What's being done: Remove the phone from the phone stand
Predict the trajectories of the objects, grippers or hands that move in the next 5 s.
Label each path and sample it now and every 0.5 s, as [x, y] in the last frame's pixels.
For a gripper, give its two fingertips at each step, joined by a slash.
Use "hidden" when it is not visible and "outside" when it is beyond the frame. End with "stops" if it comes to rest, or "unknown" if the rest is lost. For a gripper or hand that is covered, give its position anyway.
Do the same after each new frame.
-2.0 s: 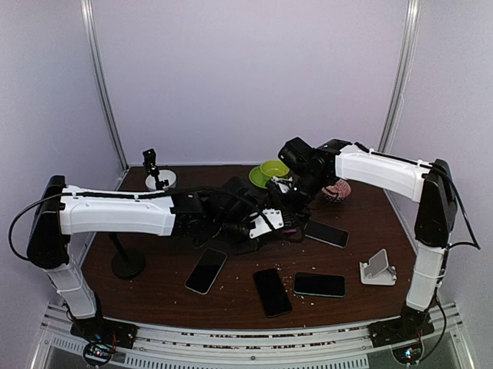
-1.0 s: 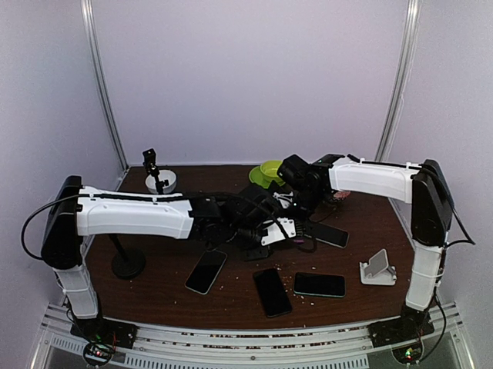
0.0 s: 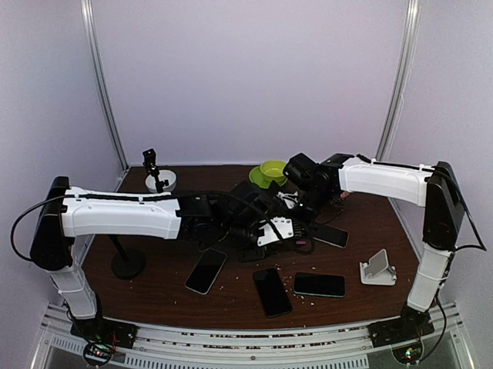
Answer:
black phone with purple edge: [290, 244] [292, 241] [287, 241] [280, 241] [273, 240] [269, 240] [265, 239] [262, 241] [238, 208] [204, 164] [188, 173]
robot's left gripper: [269, 239]/[269, 242] [268, 235]/[268, 238] [265, 235]/[266, 238] [258, 237]/[258, 240] [256, 232]/[256, 235] [255, 232]/[255, 235] [251, 232]/[251, 235] [249, 233]/[249, 236] [246, 233]/[247, 236] [167, 129]/[169, 131] [176, 175]/[178, 176]
robot's right gripper: [276, 244]/[284, 244] [278, 242]/[286, 242] [276, 241]/[284, 242] [272, 243]/[279, 243] [278, 242]/[286, 242] [276, 242]/[284, 242] [274, 241]/[282, 241] [272, 243]/[280, 243] [272, 244]/[280, 244] [284, 255]/[292, 255] [284, 246]/[292, 245]

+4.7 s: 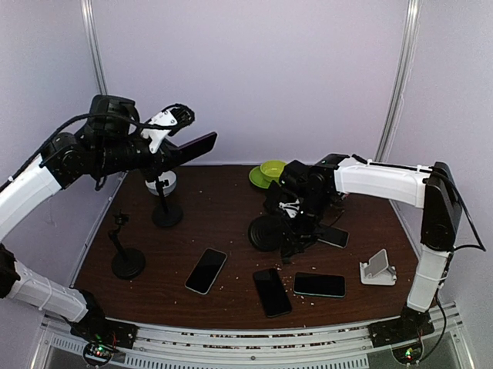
black phone with purple edge: [192, 150] [185, 195] [175, 228] [177, 240] [184, 241] [186, 247] [187, 254] stops
short black round-base phone stand: [274, 237] [279, 235] [283, 235] [283, 231] [284, 233] [286, 237] stops
robot's left gripper: [176, 150]/[178, 152] [173, 196]/[174, 196] [163, 226]/[165, 226] [166, 239]/[167, 239] [173, 241]/[175, 240] [169, 252]/[176, 248] [160, 251]/[171, 245] [160, 241]/[171, 236] [157, 214]/[168, 211] [111, 158]/[138, 161] [56, 175]/[90, 178]
robot's right gripper: [284, 253]/[292, 253] [287, 245]/[295, 244] [294, 248]/[302, 246] [295, 243]/[303, 240] [294, 244]/[303, 241] [299, 249]/[308, 246] [300, 250]/[309, 247] [291, 240]/[307, 235] [279, 205]/[305, 201] [328, 147]/[362, 147] [383, 144]/[417, 148]

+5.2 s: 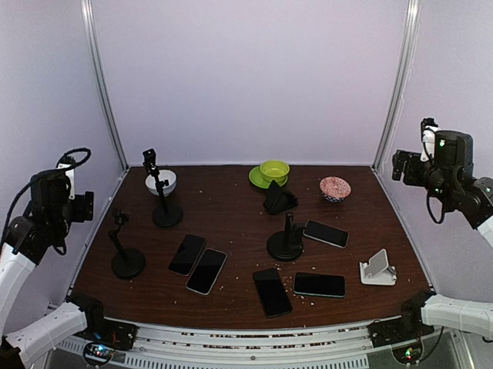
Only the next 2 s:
robot's left gripper: [53, 193]/[87, 196] [68, 210]/[97, 209] [85, 210]/[111, 207] [97, 196]/[123, 196] [99, 196]/[125, 196]
robot's right gripper: [394, 158]/[427, 162] [387, 185]/[416, 189] [372, 188]/[399, 188] [365, 196]/[391, 197] [368, 199]/[394, 199]

